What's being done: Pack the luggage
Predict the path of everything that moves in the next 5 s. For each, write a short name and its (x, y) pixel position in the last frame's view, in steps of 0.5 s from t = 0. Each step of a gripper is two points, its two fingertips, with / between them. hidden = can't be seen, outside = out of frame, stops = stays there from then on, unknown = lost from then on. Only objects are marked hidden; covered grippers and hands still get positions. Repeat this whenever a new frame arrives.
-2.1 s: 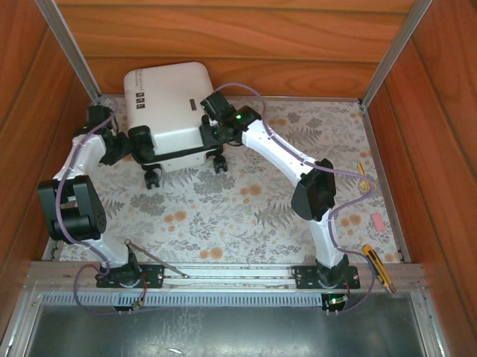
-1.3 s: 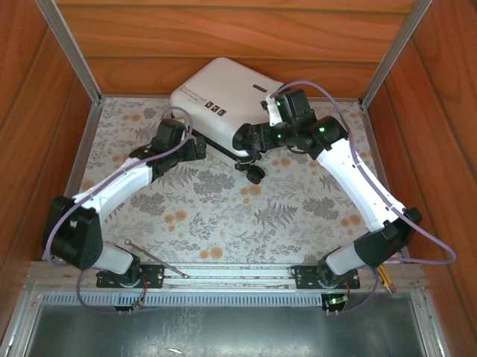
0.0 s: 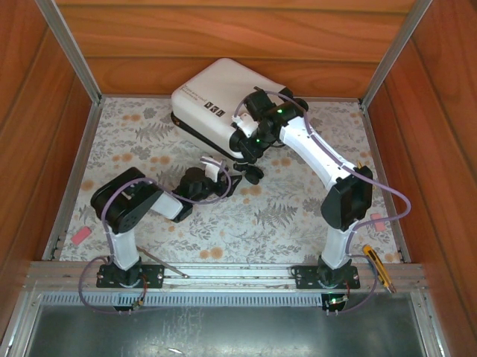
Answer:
white hard-shell suitcase: (230, 112) (230, 111) (231, 108) (233, 108) (236, 107) (235, 109) (231, 110) (226, 112) (221, 114) (222, 119) (224, 124)
robot's left gripper: (229, 169)/(242, 177) (231, 163)/(242, 171) (235, 155)/(245, 162) (236, 153)/(245, 158) (244, 154)/(251, 157) (253, 157)/(253, 157) (240, 166)/(240, 167) (237, 169)/(237, 170) (239, 163)/(240, 163) (241, 159)/(241, 159) (255, 169)/(255, 169)
robot's right gripper: (245, 153)/(253, 147) (247, 152)/(255, 145) (251, 145)/(257, 136) (252, 146)/(259, 138) (256, 146)/(263, 138) (255, 148)/(262, 140) (240, 154)/(249, 148) (226, 157)/(235, 154) (211, 157)/(220, 155) (185, 156)/(199, 155) (211, 145)/(231, 136)

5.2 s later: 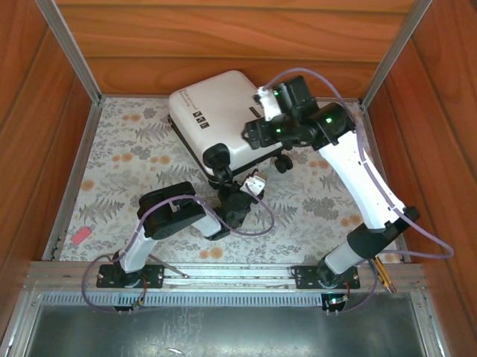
white hard-shell suitcase: (224, 126) (224, 126) (224, 126) (224, 126) (220, 126) (201, 126) (183, 130) (167, 136) (162, 139) stops
robot's left gripper: (258, 170)/(258, 170) (257, 171)/(258, 171) (257, 171)/(257, 171) (257, 171)/(257, 171) (252, 168)/(253, 168) (245, 165)/(245, 165) (241, 160)/(241, 160) (253, 166)/(277, 179) (257, 164)/(281, 184) (183, 153)/(209, 157) (178, 173)/(204, 175)
robot's right gripper: (243, 135)/(266, 128) (275, 145)/(297, 139) (279, 145)/(299, 138) (281, 140)/(298, 135) (276, 143)/(285, 140) (241, 147)/(251, 146) (216, 156)/(226, 156) (193, 175)/(210, 170) (254, 151)/(272, 147) (272, 163)/(286, 167) (248, 165)/(261, 167)

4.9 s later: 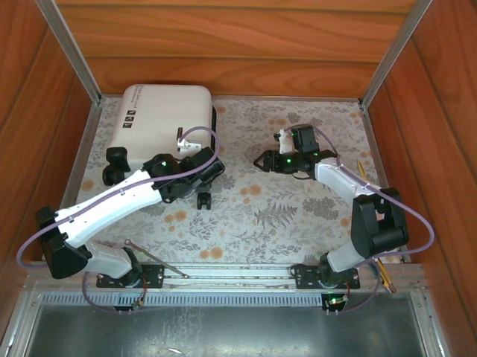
robot's left gripper: (175, 171)/(201, 174) (180, 173)/(205, 172) (183, 171)/(209, 171) (193, 173)/(207, 174) stops
robot's right gripper: (254, 164)/(267, 166) (235, 177)/(248, 176) (238, 179)/(250, 177) (234, 183)/(244, 178) (220, 196)/(228, 186) (209, 186)/(215, 180) (205, 187)/(210, 180) (217, 172)/(219, 170) (222, 175)/(232, 163) (210, 188)/(214, 174) (207, 185)/(209, 175)

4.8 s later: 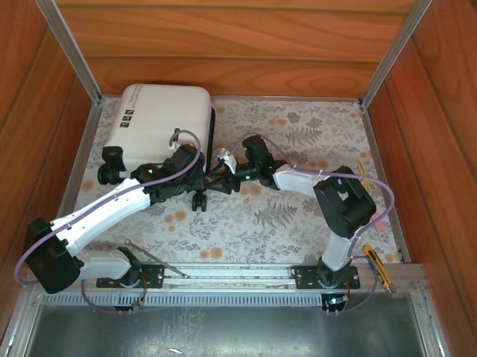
white hard-shell suitcase: (160, 139) (160, 139) (160, 139) (160, 139) (160, 139) (164, 142) (186, 146) (190, 153) stops
robot's left gripper: (190, 174)/(202, 173) (189, 174)/(201, 173) (189, 174)/(201, 173) (189, 174)/(201, 173) (190, 174)/(201, 174) (191, 181)/(202, 183) (196, 190)/(206, 195) (191, 197)/(199, 207) (184, 199)/(190, 211) (186, 196)/(192, 209) (192, 192)/(205, 221)
robot's right gripper: (207, 187)/(210, 175) (207, 184)/(209, 175) (207, 185)/(210, 176) (206, 183)/(208, 178) (208, 183)/(208, 183) (215, 171)/(215, 171) (251, 136)/(251, 136) (262, 135)/(262, 135) (253, 126)/(253, 126) (243, 121)/(243, 121) (257, 103)/(262, 104)

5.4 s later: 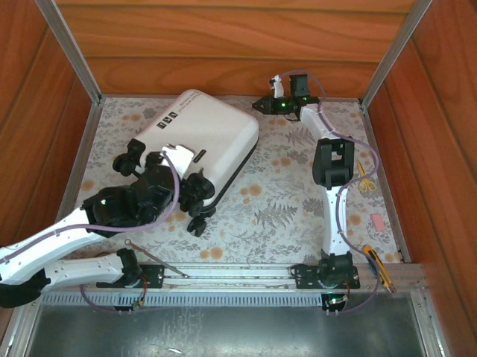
white hard-shell suitcase: (194, 152) (200, 144) (207, 136) (214, 128) (189, 125) (184, 125) (184, 125) (184, 124) (174, 123) stops
robot's left gripper: (169, 153)/(201, 169) (129, 189)/(131, 189) (136, 185)/(136, 185) (157, 125)/(159, 125) (129, 94)/(148, 93) (156, 162)/(175, 163) (186, 192)/(203, 192) (171, 191)/(187, 185) (175, 198)/(191, 195) (195, 182)/(220, 179) (189, 179)/(215, 176)
robot's right gripper: (253, 106)/(256, 106) (249, 107)/(252, 107) (242, 123)/(243, 123) (265, 142)/(266, 141) (218, 175)/(219, 173) (256, 149)/(264, 153) (239, 150)/(243, 158) (233, 151)/(235, 156) (223, 153)/(225, 155) (220, 153)/(221, 156) (219, 153)/(221, 156)

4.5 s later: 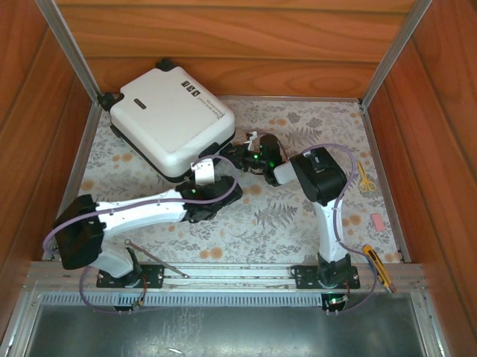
robot's left gripper: (195, 182)/(221, 179) (189, 179)/(215, 176) (183, 189)/(197, 181) (182, 186)/(193, 177) (183, 180)/(191, 174) (183, 180)/(190, 174) (183, 180)/(183, 180) (188, 180)/(188, 180) (207, 171)/(207, 171) (216, 167)/(217, 167) (217, 177)/(218, 177)
robot's right gripper: (220, 153)/(221, 156) (219, 153)/(221, 156) (218, 152)/(220, 155) (218, 153)/(220, 155) (218, 153)/(220, 155) (218, 153)/(220, 156) (216, 155)/(218, 158) (216, 156)/(218, 158) (215, 156)/(216, 158) (215, 160)/(216, 162) (232, 178)/(236, 180)

